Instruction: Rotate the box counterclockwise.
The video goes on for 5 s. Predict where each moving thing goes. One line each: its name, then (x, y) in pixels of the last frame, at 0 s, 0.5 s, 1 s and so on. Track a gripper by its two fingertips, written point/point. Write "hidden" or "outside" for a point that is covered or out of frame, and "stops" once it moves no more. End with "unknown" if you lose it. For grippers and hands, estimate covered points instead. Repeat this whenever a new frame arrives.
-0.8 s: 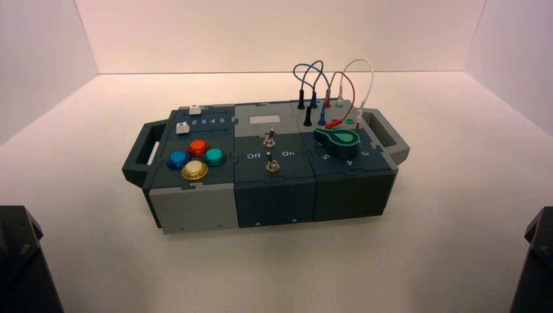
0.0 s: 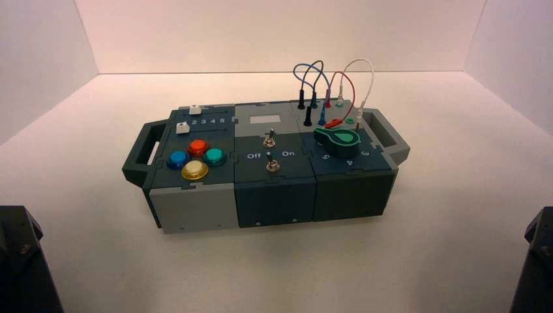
robot's left gripper: outside outside outside (179, 42)/(180, 42) (193, 82)/(193, 82) (199, 98)/(199, 98) (202, 93)/(202, 93) (205, 94)/(205, 94) (211, 110)/(211, 110) (214, 114)/(214, 114) (211, 119)/(211, 119)
robot's right gripper: outside (423, 38)/(424, 38) (407, 80)/(408, 81) (365, 123)/(365, 123) (341, 169)/(341, 169) (336, 180)/(337, 180) (356, 191)/(356, 191) (356, 198)/(357, 198) (355, 218)/(355, 217) (364, 206)/(364, 206) (371, 188)/(371, 188)

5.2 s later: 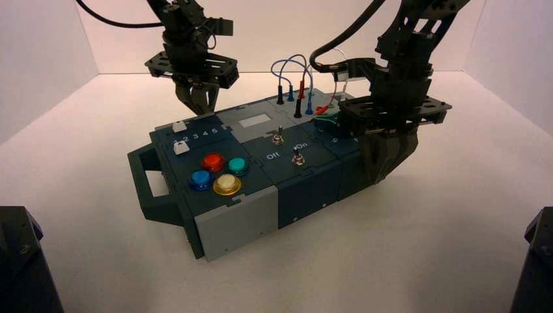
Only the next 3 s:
control box with buttons and wires: (259, 165) (255, 167) (254, 169) (264, 171) (278, 169) (293, 165) (294, 165)
robot's left gripper: (211, 121)/(211, 121) (200, 123)/(200, 123) (198, 130)/(198, 130) (204, 146)/(204, 146) (211, 154)/(212, 154) (216, 154)/(217, 154) (196, 106)/(197, 106)
robot's right gripper: (375, 181)/(376, 181) (365, 172)/(366, 172) (366, 162)/(366, 162) (365, 149)/(366, 149) (357, 131)/(357, 131) (357, 126)/(357, 126) (376, 94)/(377, 94)

